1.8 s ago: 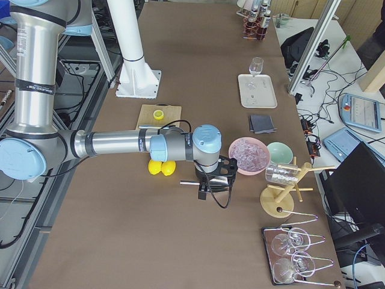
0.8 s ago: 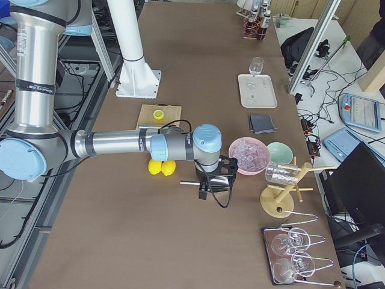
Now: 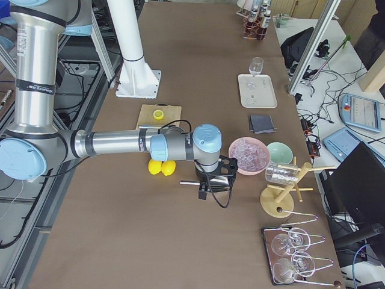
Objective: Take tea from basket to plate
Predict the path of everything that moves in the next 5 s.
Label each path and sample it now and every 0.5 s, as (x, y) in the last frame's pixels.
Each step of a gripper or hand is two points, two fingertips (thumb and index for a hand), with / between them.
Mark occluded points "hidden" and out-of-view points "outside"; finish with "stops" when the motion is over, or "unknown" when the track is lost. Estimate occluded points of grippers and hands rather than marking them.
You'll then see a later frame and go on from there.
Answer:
robot's left gripper: outside outside outside outside outside outside outside outside (255, 0)/outside outside outside

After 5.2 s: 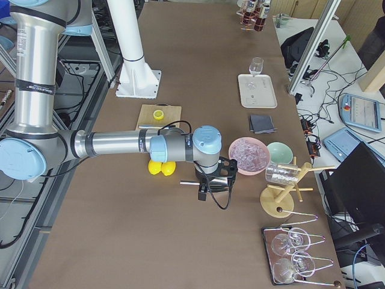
copper wire basket: (252, 17) (244, 14) (232, 28) (224, 41) (219, 54) (212, 62) (205, 68) (205, 71) stops
tea bottle with white cap: (262, 16) (254, 13) (242, 28) (233, 42) (228, 56) (221, 66) (213, 73) (213, 76) stops
tea bottle with white cap: (249, 11) (240, 8) (228, 23) (220, 36) (213, 49) (207, 57) (199, 62) (199, 66) stops
tea bottle with white cap: (258, 7) (251, 5) (242, 19) (234, 31) (228, 42) (222, 50) (215, 55) (214, 59) stops
robot's left gripper: outside outside outside (226, 14)/(229, 14) (218, 25)/(221, 25) (211, 35)/(214, 35) (204, 40)/(208, 40) (205, 43)/(209, 42) (209, 45)/(212, 45) stops
robot's right gripper: (207, 177)/(204, 197) (207, 177)/(203, 197) (207, 178)/(203, 198) (206, 178)/(202, 198) (206, 178)/(202, 199) (206, 179)/(202, 199) (205, 179)/(201, 199) (206, 178)/(202, 199) (209, 171)/(206, 191) (219, 148)/(220, 167) (227, 122)/(233, 139)

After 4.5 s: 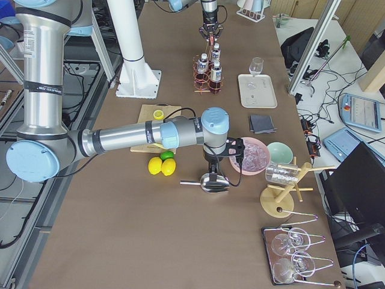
robot's right gripper: (218, 151)/(219, 169) (227, 124)/(232, 141) (231, 118)/(242, 132) (236, 107)/(250, 117) (230, 76)/(246, 81) (219, 61)/(234, 65) (210, 55)/(225, 60) (208, 59)/(223, 64) (208, 61)/(221, 66) (209, 62)/(218, 65) (212, 61)/(217, 63)

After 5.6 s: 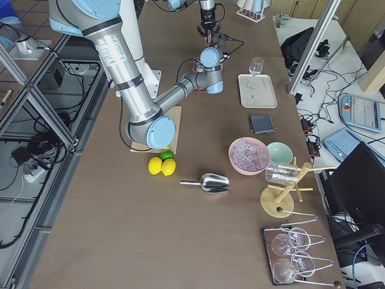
copper wire basket: (206, 73) (206, 73) (207, 73) (207, 73) (207, 73) (207, 73) (207, 73) (209, 71) (216, 59) (231, 35) (238, 25)
tea bottle with white cap: hidden hidden hidden (268, 76) (265, 78) (259, 82) (254, 87) (253, 88) (253, 88) (253, 88) hidden
tea bottle with white cap: (200, 69) hidden hidden (200, 69) (201, 69) (201, 69) (201, 69) (203, 67) (210, 55) (226, 30) (233, 20)
tea bottle with white cap: hidden hidden hidden (215, 61) (215, 61) (215, 61) (216, 61) (217, 60) (224, 49) (239, 25) (246, 17)
robot's left gripper: (207, 45)/(210, 45) (207, 46)/(210, 45) (207, 46)/(211, 46) (208, 46)/(212, 46) (210, 47)/(214, 46) (211, 47)/(215, 47) (211, 47)/(215, 47) (212, 46)/(215, 46) (221, 29)/(224, 29) (234, 6)/(237, 5) outside
robot's right gripper: (217, 52)/(222, 54) (224, 37)/(229, 40) (247, 38)/(253, 40) (270, 53)/(276, 56) (264, 64)/(269, 66) (256, 69)/(260, 72) (254, 72)/(259, 74) (252, 69)/(261, 74) (251, 68)/(264, 75) (250, 81)/(263, 89) (254, 99)/(265, 111)

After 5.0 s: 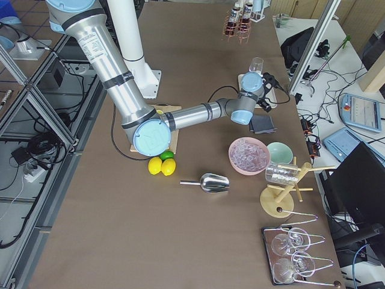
copper wire basket: (238, 25) (249, 19) (252, 19) (251, 20) (250, 22) (254, 23) (255, 24) stops
tea bottle with white cap: (232, 20) (244, 14) (247, 14) (246, 15) (246, 17) (249, 17) (251, 18) stops
tea bottle with white cap: (245, 17) (256, 10) (259, 10) (258, 12) (258, 14) (260, 12) stops
robot's left gripper: outside outside outside outside outside outside outside outside outside (224, 3)/(233, 5) (220, 7)/(225, 11)
robot's right gripper: (254, 99)/(265, 110) (245, 114)/(252, 130) (231, 121)/(233, 139) (214, 147)/(208, 165) (199, 171)/(193, 189) (189, 182)/(187, 203) (187, 185)/(186, 206) stops

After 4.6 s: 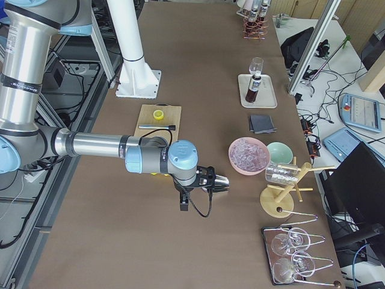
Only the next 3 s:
human hand: outside outside (368, 44)/(364, 46) (362, 43)/(357, 45) (356, 42)/(350, 44) (350, 40)/(342, 42) (350, 40)/(345, 42)
robot's left gripper: (224, 5)/(232, 7) (220, 7)/(223, 11) (218, 7)/(218, 12) (218, 4)/(217, 9) (216, 0)/(216, 6) outside/(214, 2) outside/(214, 2)

